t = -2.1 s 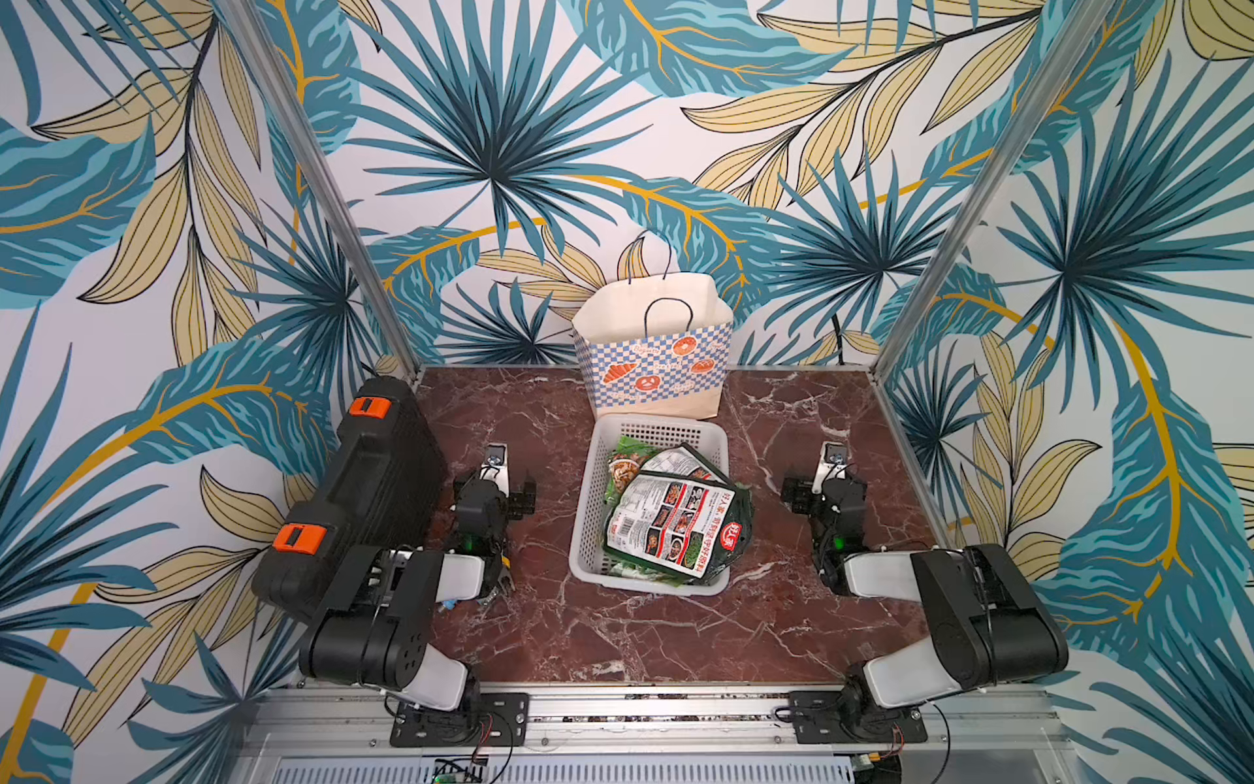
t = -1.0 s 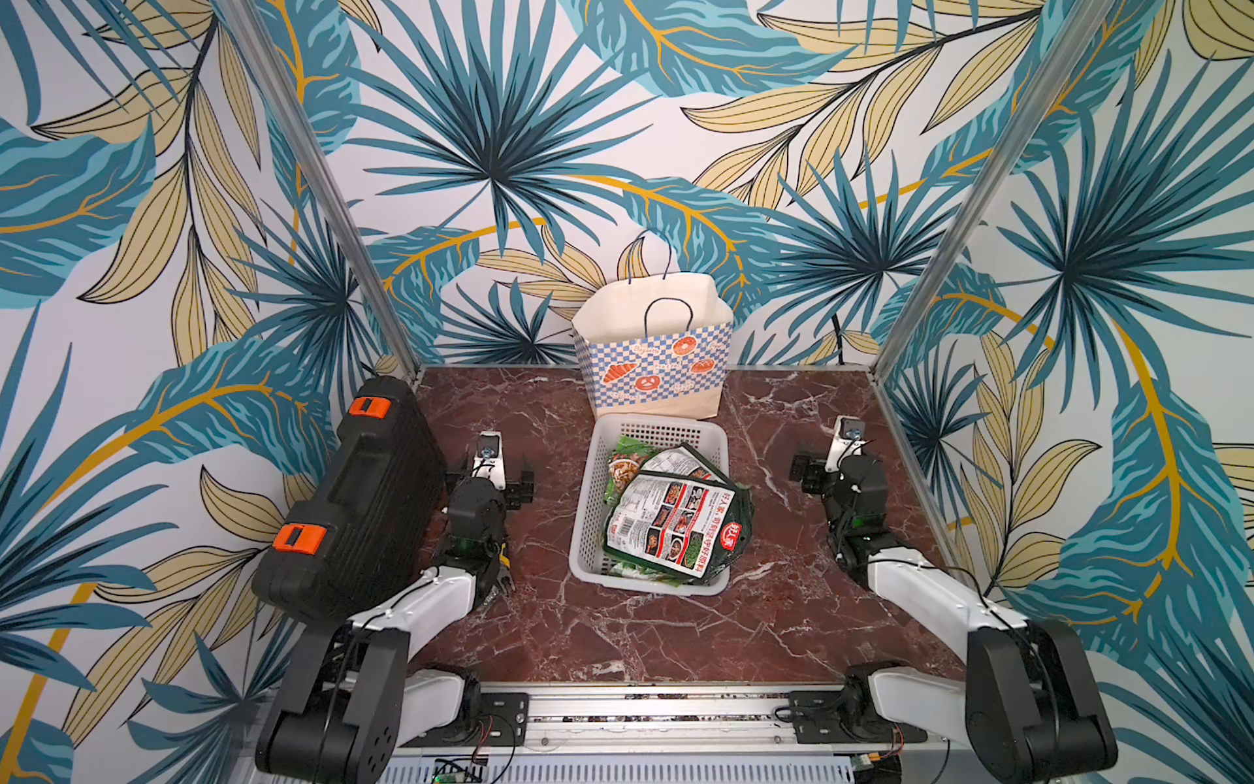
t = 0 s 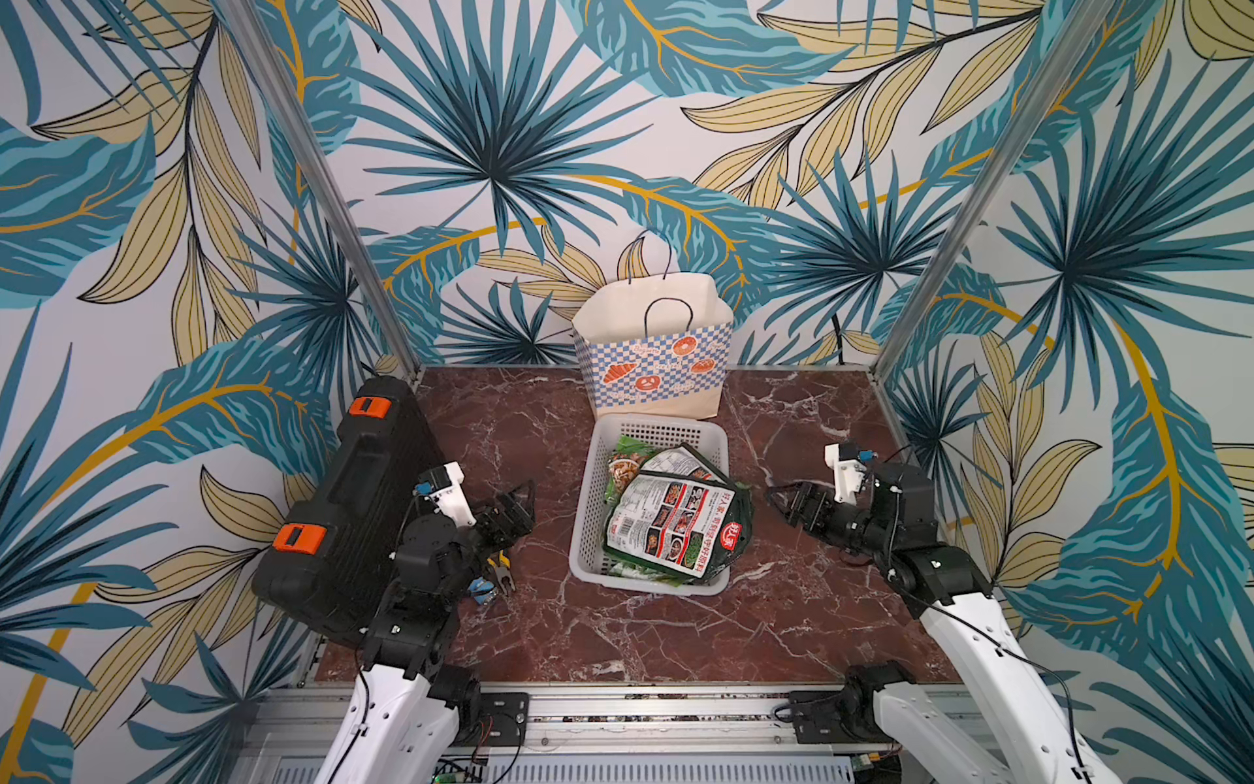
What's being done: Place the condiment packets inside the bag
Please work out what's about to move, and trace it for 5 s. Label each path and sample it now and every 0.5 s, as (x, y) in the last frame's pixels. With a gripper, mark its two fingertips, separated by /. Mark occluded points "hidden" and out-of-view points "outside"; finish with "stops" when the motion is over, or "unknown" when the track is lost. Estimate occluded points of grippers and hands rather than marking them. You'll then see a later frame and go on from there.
white plastic basket: (652, 504) (652, 504) (652, 504) (652, 504) (658, 504) (690, 501) (742, 495) (784, 490) stops
dark green seasoning packet: (674, 521) (674, 521) (674, 521) (674, 520) (683, 518) (719, 510) (769, 496) (809, 484) stops
green and red seasoning packet: (678, 502) (678, 502) (678, 502) (678, 502) (685, 502) (719, 499) (770, 494) (811, 490) stops
light green condiment packet: (635, 478) (635, 478) (635, 478) (635, 478) (638, 479) (665, 479) (710, 478) (747, 476) stops
light green condiment packet: (656, 545) (656, 545) (656, 545) (656, 545) (662, 545) (694, 541) (747, 533) (790, 527) stops
left gripper: (533, 486)/(527, 482) (594, 510)/(582, 500) (600, 496)/(592, 486) (613, 491)/(603, 481) (627, 497)/(617, 487) (659, 498)/(650, 488) (704, 496)/(696, 484) (722, 471)/(715, 456) (637, 370)/(631, 351) (599, 338)/(587, 322) (586, 340)/(581, 333)
right gripper: (766, 492)/(774, 486) (747, 512)/(760, 496) (747, 515)/(758, 500) (738, 517)/(747, 506) (743, 520)/(749, 512) (776, 517)/(782, 507) (825, 508)/(831, 495) (863, 501)/(869, 485) (857, 501)/(864, 480) (854, 504)/(862, 480) (851, 491)/(858, 471)

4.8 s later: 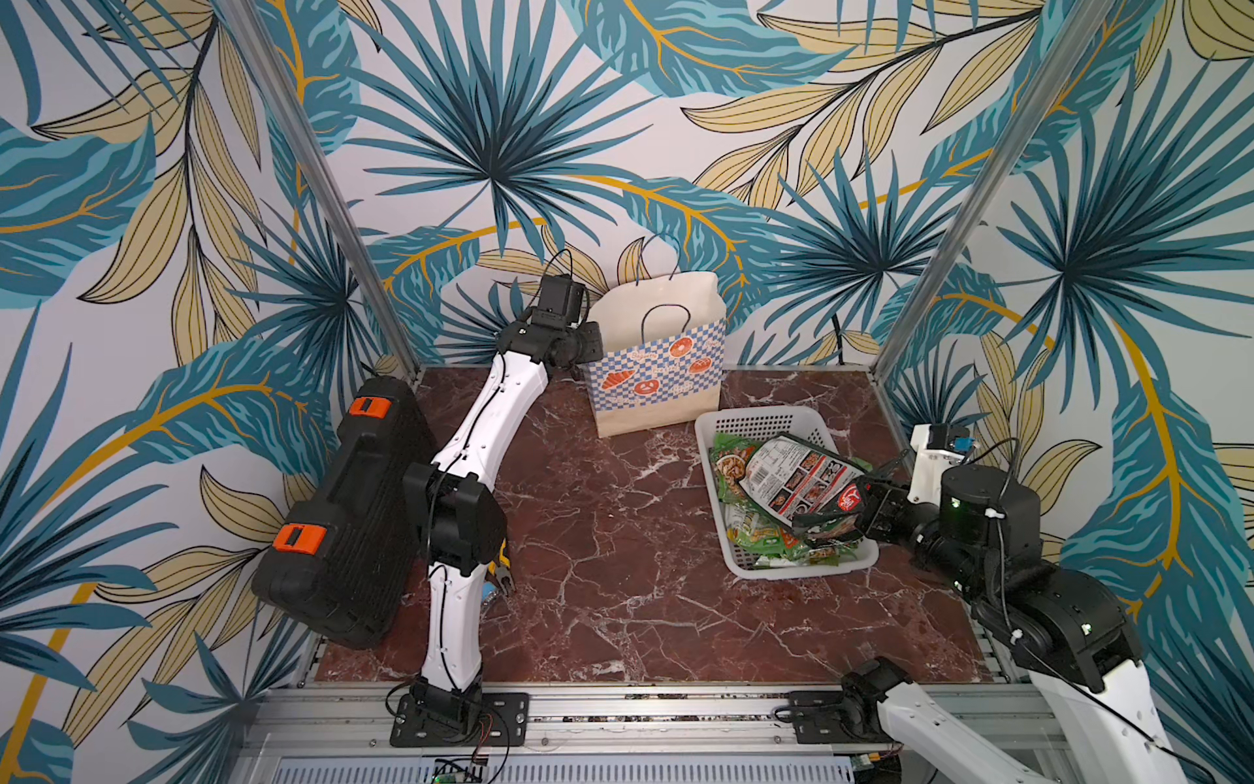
blue checkered paper bag: (654, 355) (621, 382) (633, 429) stops
dark green seasoning packet: (803, 482) (797, 470) (805, 445) (802, 424) (763, 377) (719, 326) (662, 329) (613, 368) (587, 406) (586, 417) (586, 417)
left gripper: (598, 339)/(592, 331) (562, 343)/(558, 335) (562, 398)/(558, 390) (588, 407)/(579, 392) (609, 405)/(591, 392) (628, 402)/(602, 392) (630, 416)/(606, 403) (621, 419)/(600, 410) (598, 424)/(573, 417) (594, 426)/(570, 421) (636, 434)/(617, 426)
right gripper: (854, 504)/(862, 480) (844, 466)/(848, 453) (854, 408)/(858, 398) (828, 383)/(832, 374) (785, 335)/(790, 326) (739, 283)/(745, 275) (676, 281)/(682, 273) (611, 320)/(617, 311) (594, 338)/(604, 325) (611, 334)/(625, 323) (623, 331)/(634, 322)

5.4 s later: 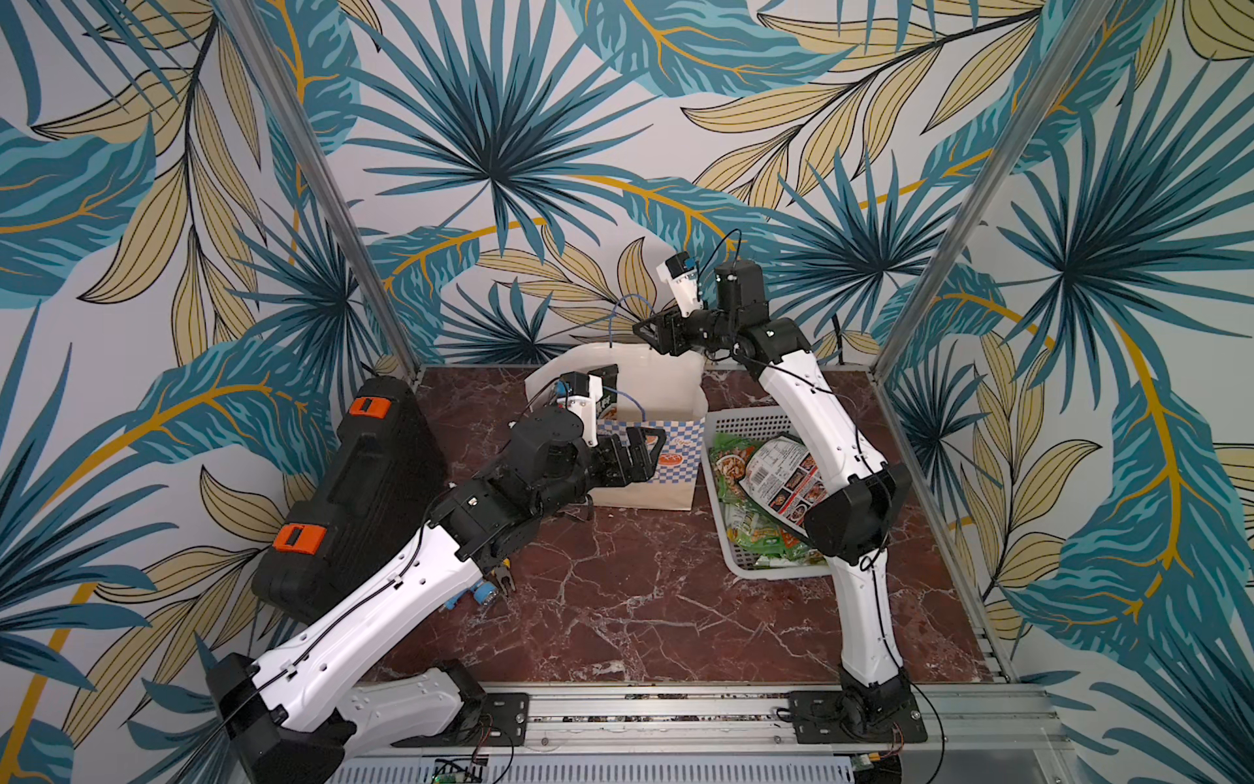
blue checkered paper bag: (623, 427) (624, 426) (625, 426) (644, 437) (646, 455) (651, 486) (662, 502) (668, 508) (669, 506) (670, 497) (660, 455)
dark green seasoning packet: (586, 417) (596, 408) (605, 400) (619, 406) (622, 421) (640, 448) (651, 464) (654, 470) (654, 470) (653, 461) (640, 419)
left gripper: (666, 439)/(652, 429) (638, 389)/(627, 380) (609, 339)/(602, 331) (595, 346)/(590, 339) (572, 354)/(566, 349) (566, 377)/(559, 371) (588, 405)/(578, 400) (606, 426)/(596, 421) (607, 430)/(600, 424) (598, 405)/(592, 399) (574, 336)/(568, 330)
right gripper: (633, 329)/(641, 321) (642, 311)/(650, 303) (651, 293)/(659, 286) (668, 320)/(674, 312) (668, 332)/(674, 326) (659, 367)/(665, 361) (677, 400)/(684, 395) (700, 418)/(707, 412) (709, 416)/(717, 410) (703, 396)/(710, 390) (689, 347)/(696, 341)

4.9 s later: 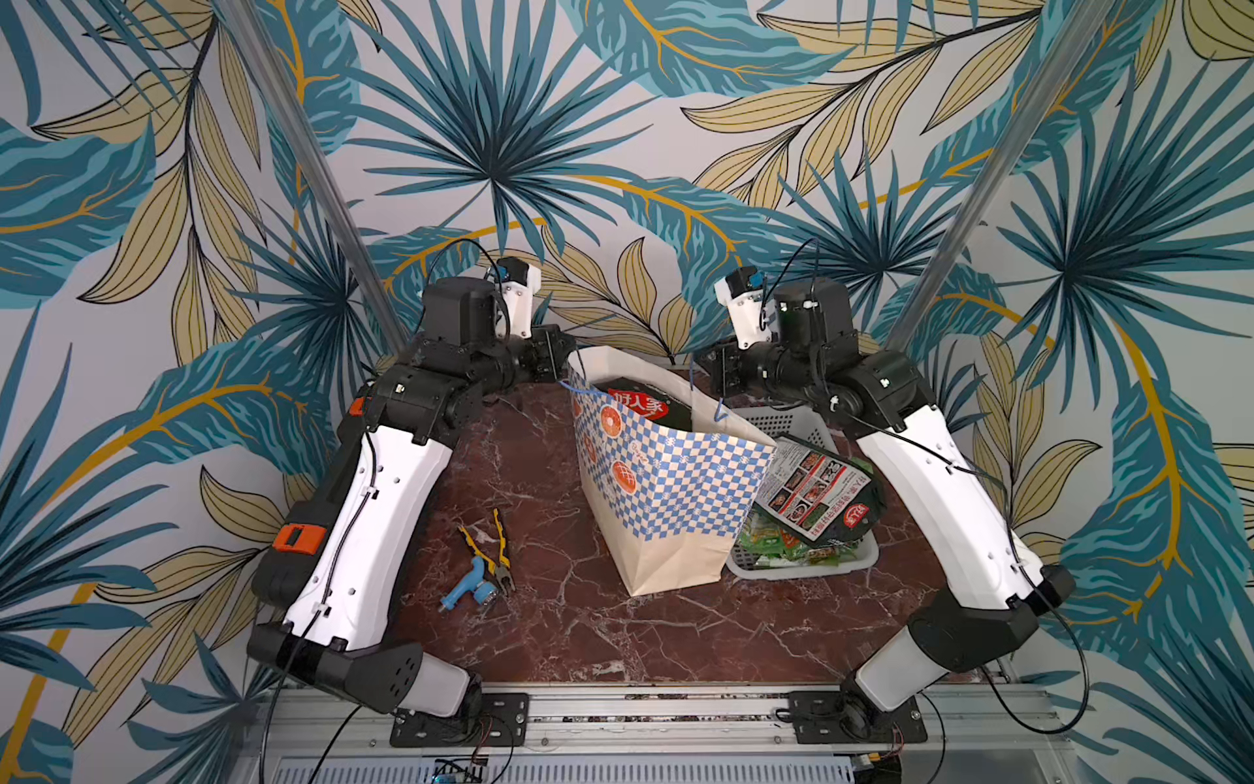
blue checkered paper bag: (668, 470) (631, 435) (639, 434) stops
dark green seasoning packet: (645, 431) (619, 408) (631, 407) stops
green and red seasoning packet: (811, 490) (811, 490) (811, 490) (811, 490) (811, 490) (811, 488) (811, 482) (815, 463) (836, 392) (760, 344) (697, 347)
left gripper: (576, 345)/(570, 339) (566, 335)/(549, 302) (555, 374)/(532, 358) (535, 414)/(511, 414) (527, 436)/(503, 439) (537, 437)/(512, 439) stops
right gripper: (692, 355)/(699, 349) (670, 355)/(682, 347) (697, 379)/(715, 373) (742, 419)/(760, 410) (800, 496)/(814, 476) (820, 530)/(835, 505) (823, 516)/(834, 497) (828, 477)/(836, 465) (856, 361)/(864, 351) (786, 282)/(793, 273) (714, 283)/(721, 274)

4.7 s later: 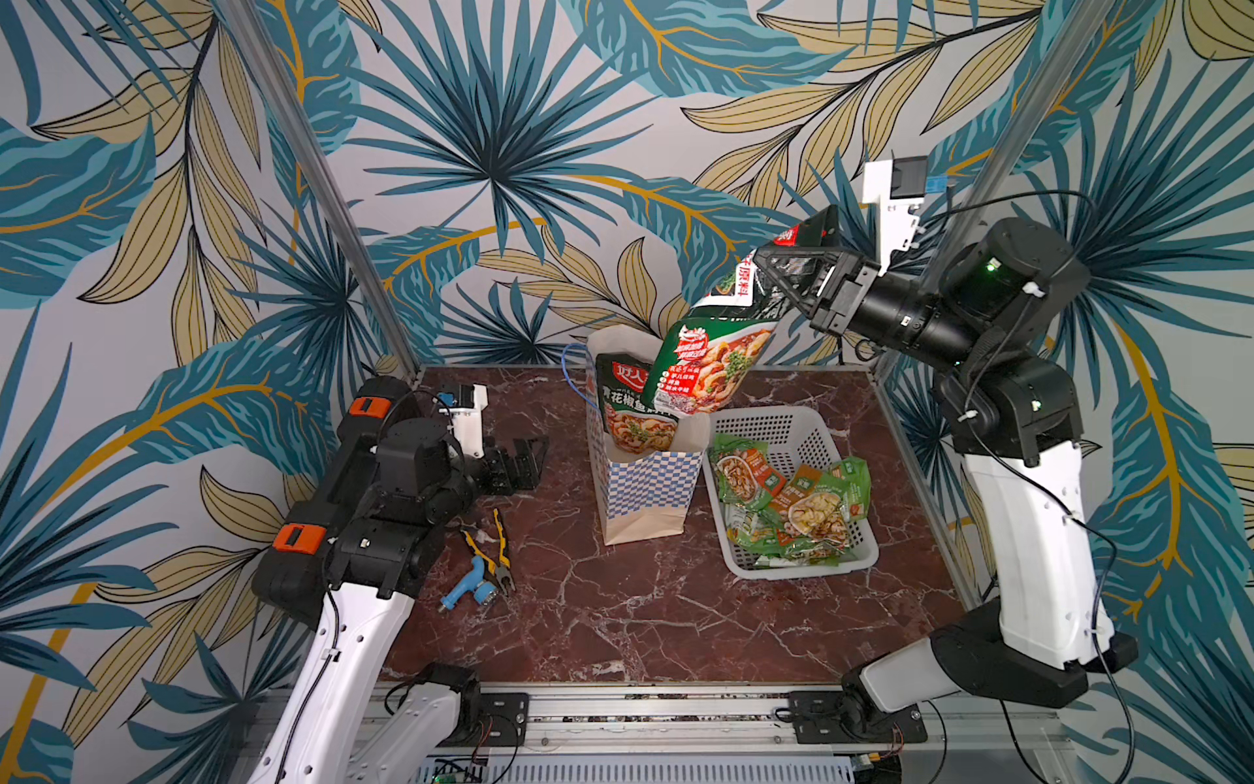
green and red seasoning packet: (727, 333) (682, 353) (652, 377) (651, 415) (645, 440) (646, 446) (647, 453) stops
left gripper: (547, 439)/(519, 439) (547, 439)/(519, 439) (547, 439)/(519, 439) (547, 439)/(520, 439) (549, 442)/(522, 441) (555, 461)/(528, 460) (560, 479)/(534, 478) (564, 498)/(539, 496) (562, 510)/(539, 508) stops
right gripper: (754, 259)/(762, 251) (694, 295)/(701, 286) (656, 331)/(662, 321) (648, 381)/(654, 371) (639, 416)/(645, 404) (688, 437)/(695, 424) (736, 457)/(745, 444) (782, 478)/(791, 463) (809, 508)/(819, 480) stops

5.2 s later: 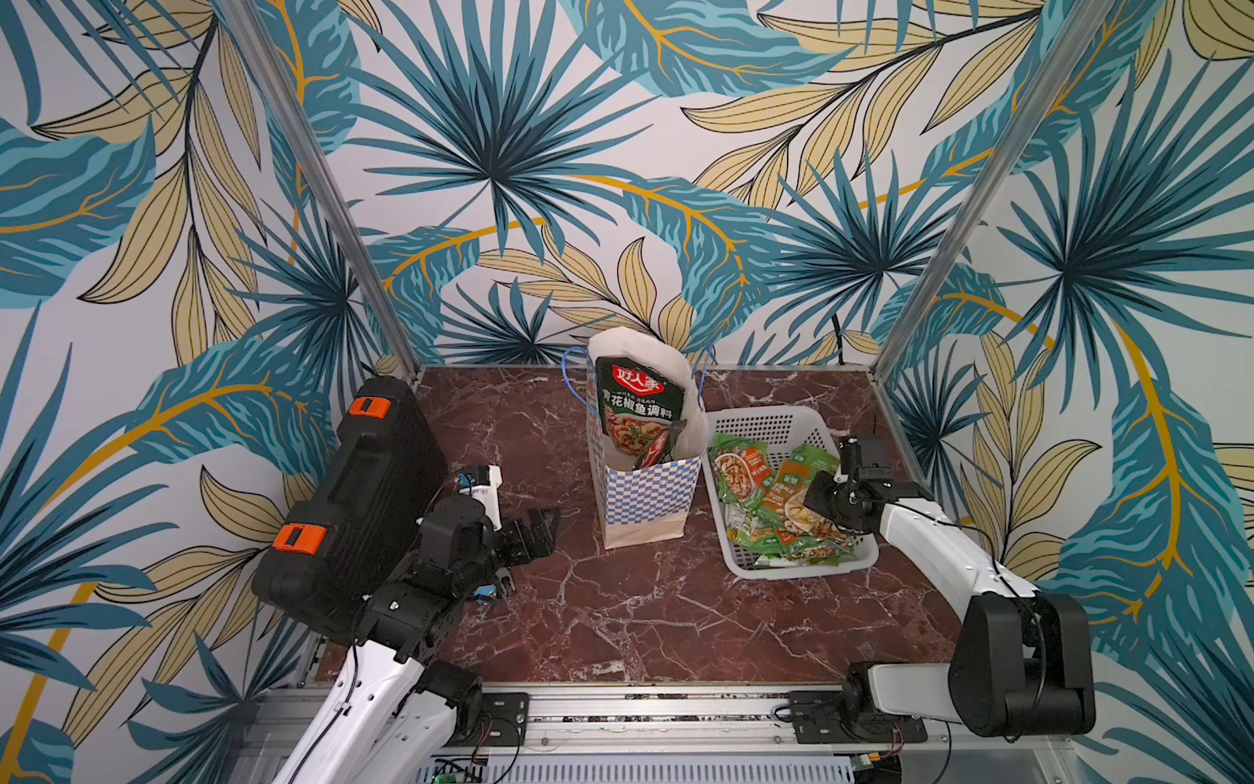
white plastic basket: (784, 490) (784, 490) (784, 490) (784, 490) (784, 490) (784, 490) (784, 490) (784, 490) (779, 489) (758, 487) (750, 492)
light green condiment packet: (803, 492) (782, 482) (764, 427) (746, 373) (683, 369) (628, 404) (631, 445) (631, 445) (630, 445) (622, 446) (609, 443)
light green condiment packet: (790, 527) (790, 527) (790, 527) (790, 527) (790, 527) (790, 527) (790, 527) (790, 527) (786, 527) (767, 528) (756, 533)
left gripper: (558, 510)/(535, 510) (556, 512)/(533, 512) (556, 512)/(532, 512) (556, 512)/(531, 512) (555, 511)/(529, 512) (557, 505)/(527, 506) (564, 492)/(525, 492) (672, 492)/(645, 492) (736, 515)/(714, 508) (760, 522)/(740, 512) (782, 533)/(762, 519)
right gripper: (805, 500)/(817, 472) (794, 486)/(801, 474) (777, 427)/(784, 418) (761, 368)/(767, 362) (697, 353)/(702, 346) (667, 391)/(669, 377) (737, 466)/(729, 437) (817, 498)/(827, 470) (837, 513)/(860, 492) (799, 519)/(823, 507) (803, 523)/(825, 514)

